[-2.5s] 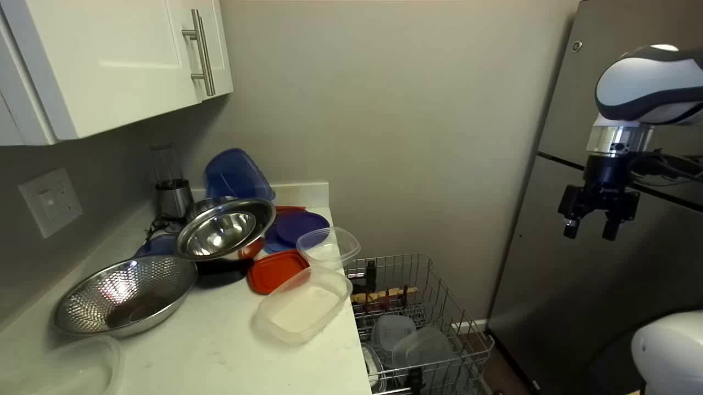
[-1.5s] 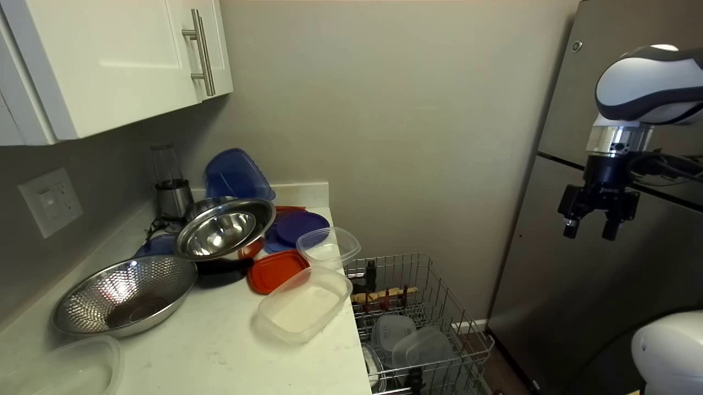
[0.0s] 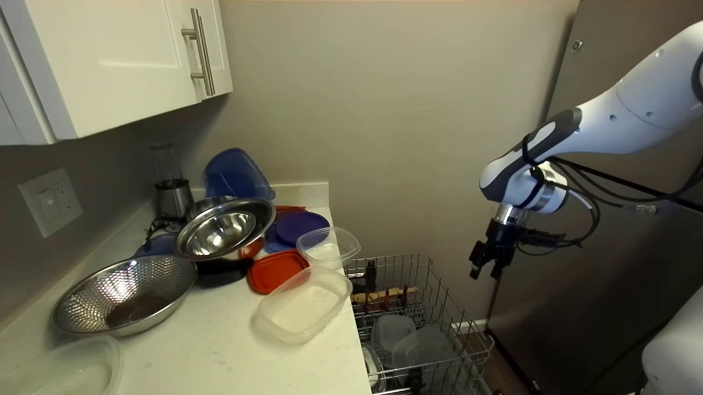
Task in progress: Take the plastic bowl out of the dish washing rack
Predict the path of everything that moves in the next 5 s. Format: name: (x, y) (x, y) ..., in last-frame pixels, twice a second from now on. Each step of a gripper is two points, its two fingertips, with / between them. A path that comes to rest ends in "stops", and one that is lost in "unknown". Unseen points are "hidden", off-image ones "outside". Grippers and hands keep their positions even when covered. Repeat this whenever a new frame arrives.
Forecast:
gripper: (494, 278)/(475, 278) (469, 288)/(452, 290) (461, 289)/(446, 296) (459, 288)/(446, 296) (453, 288)/(441, 294) (452, 288)/(441, 294) (437, 290)/(429, 297) (428, 294)/(424, 300) (417, 299)/(416, 305) (416, 304)/(419, 308) (414, 305)/(420, 308)

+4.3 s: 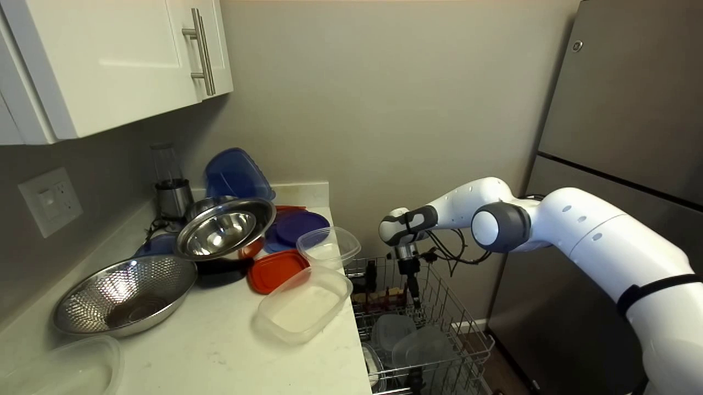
gripper: (418, 303)/(419, 308) (413, 304)/(419, 308) (420, 305)/(425, 309) (415, 312)/(421, 318) (418, 326)/(426, 330) (422, 329)/(430, 332) (422, 331)/(430, 334) (426, 337)/(433, 336) (426, 337)/(432, 334) (421, 345)/(427, 340) (425, 357)/(430, 352)

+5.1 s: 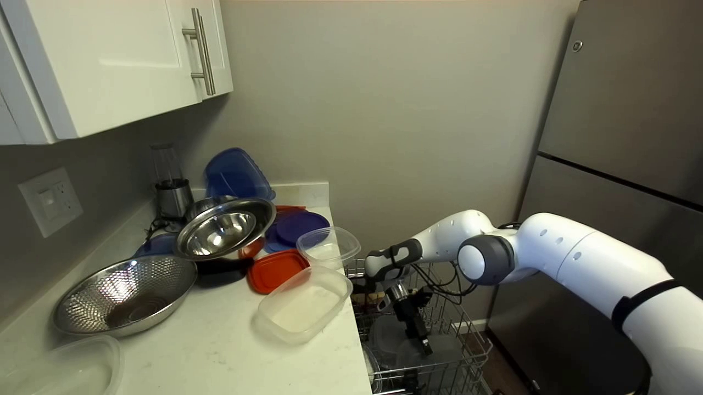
clear rectangular plastic bowl: (428, 353) (429, 352) (423, 334) (416, 314) (408, 302) (400, 292) (397, 293) (401, 284) (402, 278) (401, 273) (400, 270)
gripper: (426, 358)/(430, 353) (428, 358)/(429, 357) (427, 336)/(427, 335) (412, 309)/(412, 308) (396, 300)/(395, 299) (383, 288)/(383, 288) (379, 296)/(379, 296) (382, 295)/(381, 295) (382, 287)/(381, 287) (380, 276)/(379, 277) (380, 276)/(379, 277)

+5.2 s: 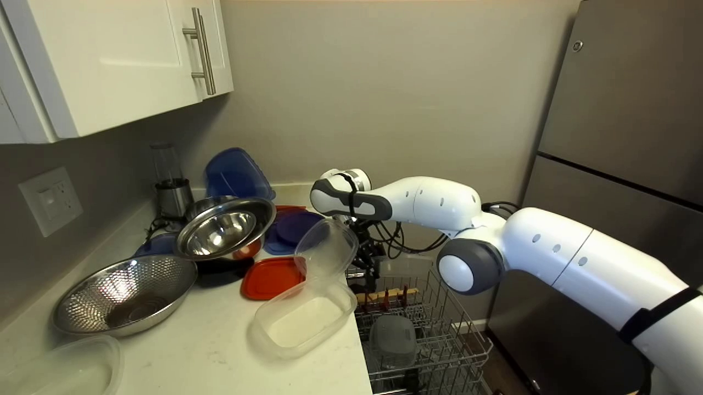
clear rectangular plastic bowl: (400, 270) (406, 245) (404, 225) (397, 212) (390, 199) (366, 204) (337, 212) (315, 218) (301, 230) (294, 236) (288, 242)
gripper: (380, 276)/(379, 277) (384, 258)/(383, 259) (382, 238)/(381, 239) (379, 238)/(378, 238) (372, 216)/(371, 217) (354, 222)/(353, 223) (323, 233)/(323, 234) (302, 236)/(302, 238) (293, 249)/(293, 250) (285, 253)/(285, 254) (283, 260)/(283, 260)

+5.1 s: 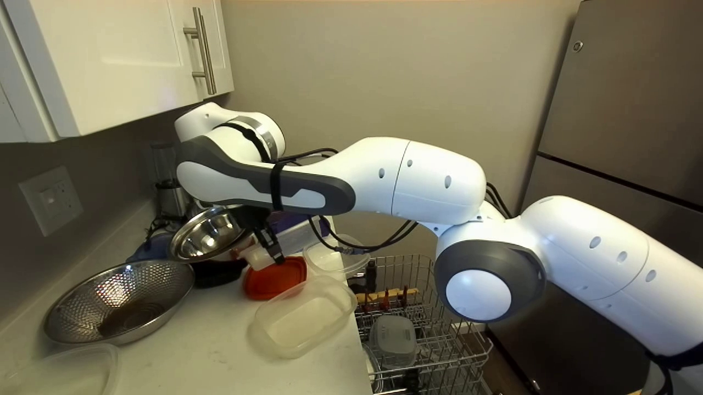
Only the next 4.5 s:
clear rectangular plastic bowl: (287, 242) (281, 248) (275, 253) (271, 259) (262, 266) (251, 273) (253, 281) stops
gripper: (282, 260)/(283, 261) (275, 266)/(275, 267) (276, 269)/(276, 270) (275, 271)/(275, 272) (260, 292)/(261, 292) (258, 289)/(259, 290) (250, 285)/(263, 291) (238, 261)/(263, 272) (245, 247)/(266, 259) (247, 232)/(262, 246)

